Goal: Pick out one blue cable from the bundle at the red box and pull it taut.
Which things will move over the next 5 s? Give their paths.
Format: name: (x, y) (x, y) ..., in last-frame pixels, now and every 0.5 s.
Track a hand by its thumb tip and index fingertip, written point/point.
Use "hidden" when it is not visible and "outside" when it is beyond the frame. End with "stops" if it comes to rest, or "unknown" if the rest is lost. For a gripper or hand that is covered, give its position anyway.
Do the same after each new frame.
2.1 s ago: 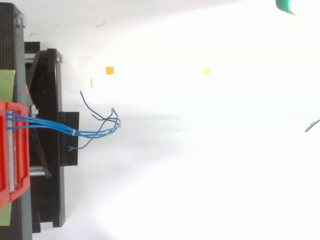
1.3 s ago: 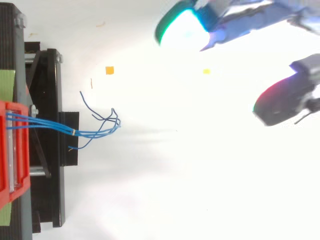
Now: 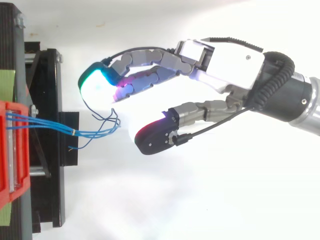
blue cable: (78, 131) (78, 131) (78, 131) (78, 131) (78, 131) (78, 133) (80, 130) (82, 122) stops
blue cable: (76, 134) (76, 134) (76, 134) (76, 134) (76, 134) (77, 135) (79, 132) (81, 126) stops
blue cable: (74, 133) (74, 133) (74, 133) (74, 133) (74, 133) (76, 134) (77, 131) (79, 125) stops
robot hand: (131, 136)/(90, 103) (125, 142)/(84, 109) (105, 137)/(68, 113) (102, 148)/(62, 125) (102, 161)/(61, 142) (104, 168)/(61, 150) (104, 162)/(68, 151) (102, 148)/(78, 149) (98, 144)/(81, 149) (92, 142)/(82, 149) (89, 142)/(81, 150)

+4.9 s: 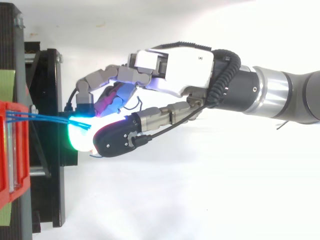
blue cable: (83, 124) (84, 127) (87, 119) (89, 116) (88, 117) (87, 118) (87, 116) (87, 115) (87, 114) (89, 115) (91, 115)
blue cable: (82, 125) (82, 130) (85, 121) (86, 120) (85, 121) (84, 123) (84, 121) (82, 124) (81, 126) (81, 132) (82, 132)
blue cable: (80, 125) (81, 128) (83, 120) (84, 119) (83, 119) (82, 120) (82, 119) (80, 122) (78, 124) stops
robot hand: (90, 142)/(82, 149) (87, 145)/(81, 154) (89, 137)/(85, 144) (93, 140)/(86, 141) (95, 144)/(84, 138) (98, 146)/(86, 138) (99, 143)/(91, 137) (106, 151)/(98, 139) (112, 159)/(104, 140) (108, 151)/(99, 142) (104, 148)/(101, 141)

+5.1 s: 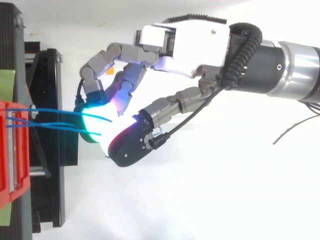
blue cable: (91, 115) (91, 115) (93, 115) (94, 117) (95, 116) (96, 115) (99, 108) (103, 100) (107, 98) (112, 96) (118, 93)
blue cable: (82, 131) (82, 132) (79, 139) (77, 139) (75, 139) (75, 137) (73, 131) (72, 127) stops
blue cable: (78, 127) (78, 127) (76, 128) (74, 131) stops
robot hand: (103, 148)/(102, 141) (104, 149)/(103, 140) (111, 154)/(105, 141) (101, 128)/(98, 142) (97, 130)/(99, 141) (97, 130)/(101, 140) (100, 118)/(107, 133) (106, 107)/(115, 124) (110, 104)/(118, 121) (112, 100)/(120, 118) (113, 97)/(122, 115)

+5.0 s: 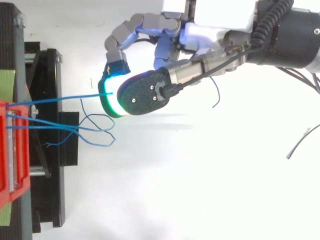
blue cable: (118, 93) (124, 89) (124, 95) (123, 99) (122, 95) (122, 90) (122, 90) (122, 88) stops
robot hand: (113, 97)/(122, 115) (125, 94)/(132, 109) (127, 100)/(131, 112) (127, 104)/(128, 114) (125, 102)/(128, 115) (126, 104)/(128, 116) (129, 113)/(127, 116) (130, 113)/(127, 116) (129, 106)/(128, 116) (123, 99)/(128, 116) (125, 106)/(128, 116)

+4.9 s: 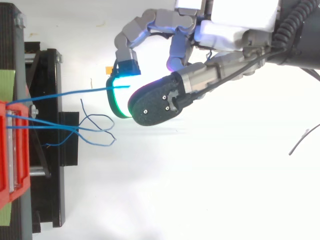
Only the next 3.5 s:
blue cable: (122, 86) (122, 86) (130, 82) (135, 77) (130, 62) stops
blue cable: (71, 127) (71, 127) (68, 134) (66, 140) (67, 137) stops
robot hand: (125, 106)/(128, 116) (126, 106)/(129, 115) (140, 100)/(146, 109) (150, 93)/(158, 102) (142, 81)/(149, 89) stops

